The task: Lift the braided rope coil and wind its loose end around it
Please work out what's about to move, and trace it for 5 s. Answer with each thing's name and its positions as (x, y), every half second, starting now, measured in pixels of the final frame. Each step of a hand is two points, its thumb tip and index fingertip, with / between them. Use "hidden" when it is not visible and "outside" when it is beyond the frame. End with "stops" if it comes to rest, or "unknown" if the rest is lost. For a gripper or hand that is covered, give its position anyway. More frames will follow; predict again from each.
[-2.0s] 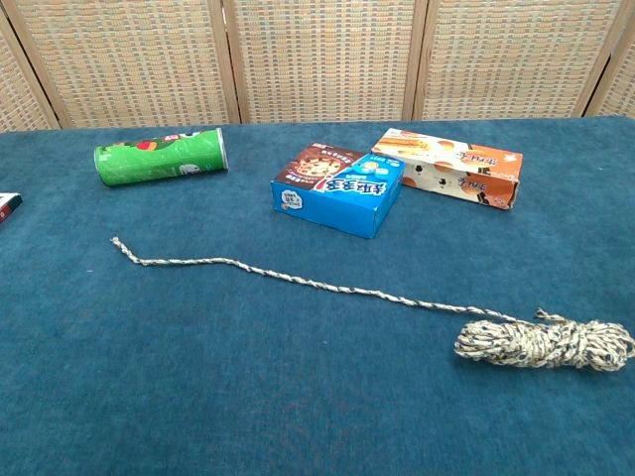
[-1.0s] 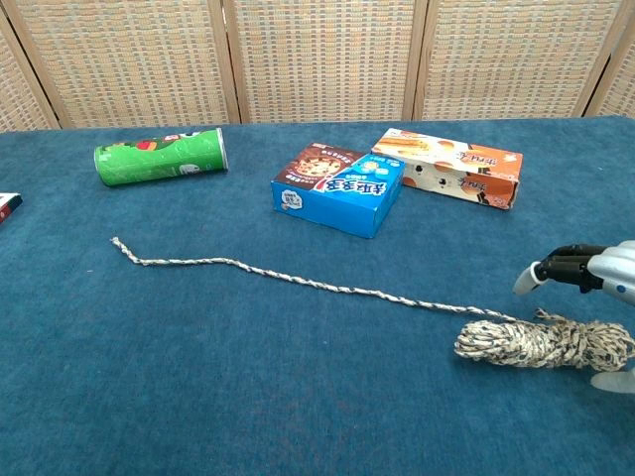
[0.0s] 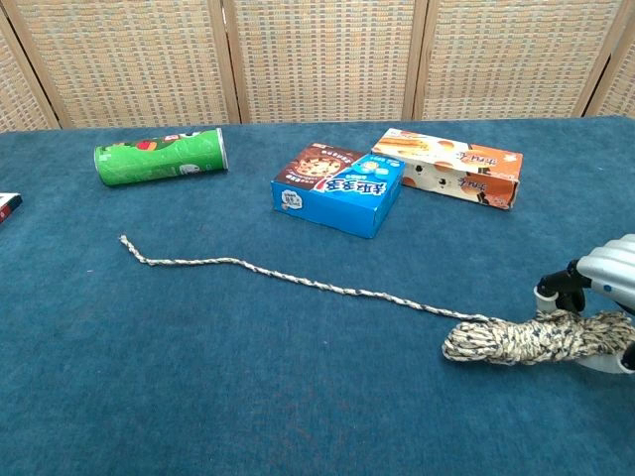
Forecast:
braided rope coil: (522, 337) (506, 300) (500, 299) (503, 298) (502, 297) (500, 294) (473, 262) (380, 131) (351, 123) (316, 142) (285, 162)
left robot hand: outside (0, 193)/(35, 154) (132, 258)/(156, 217) (144, 259)/(155, 235) (151, 265)/(160, 252) (149, 259)/(151, 254) (130, 241)/(130, 236) (84, 215)/(85, 210) (101, 209)/(102, 203) (176, 72)/(180, 68) outside
right robot hand: (576, 360)/(547, 319) (558, 319)/(526, 279) (551, 316)/(519, 277) (554, 316)/(522, 275) (553, 314)/(522, 273) (551, 312)/(520, 270) (527, 284)/(497, 238) (433, 160)/(423, 112) (391, 144)/(387, 105) (351, 162)/(344, 125) (321, 182)/(309, 144)

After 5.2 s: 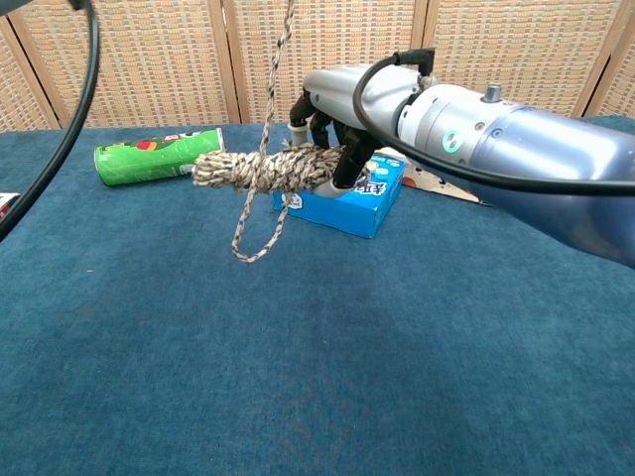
braided rope coil: (275, 171) (218, 135) (216, 54) (262, 28) (300, 18) (310, 30) (303, 78) (291, 110) (262, 119) (228, 91) (228, 38)
left robot hand: outside (203, 7)/(213, 4) (188, 78)/(192, 71) (134, 127)/(133, 121) (106, 162)/(104, 156) (95, 169)/(95, 162) (142, 155)/(144, 147) (223, 61)/(227, 55) (256, 3)/(263, 0) (241, 14)/(248, 10) (216, 54)/(218, 46)
right robot hand: (314, 190)/(299, 152) (272, 170)/(262, 122) (262, 103)/(260, 54) (279, 64)/(282, 15) (306, 42)/(308, 0) (330, 66)/(335, 27) (331, 107)/(336, 70) (321, 135)/(319, 97) (297, 148)/(291, 105) (268, 131)/(263, 84) (258, 84)/(260, 36)

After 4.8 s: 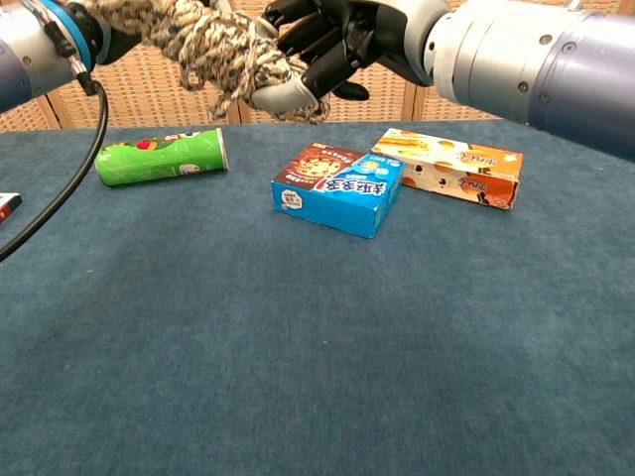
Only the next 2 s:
braided rope coil: (210, 46) (254, 28) (272, 24) (286, 23) (278, 31)
left robot hand: (224, 32)/(229, 24) (203, 88)/(200, 80) (185, 131)/(183, 125) (166, 148)/(164, 141) (164, 147)/(162, 140)
right robot hand: (252, 97)/(252, 50) (267, 64)/(271, 17) (277, 55)/(284, 10) (296, 58)/(304, 17) (295, 69)/(305, 32)

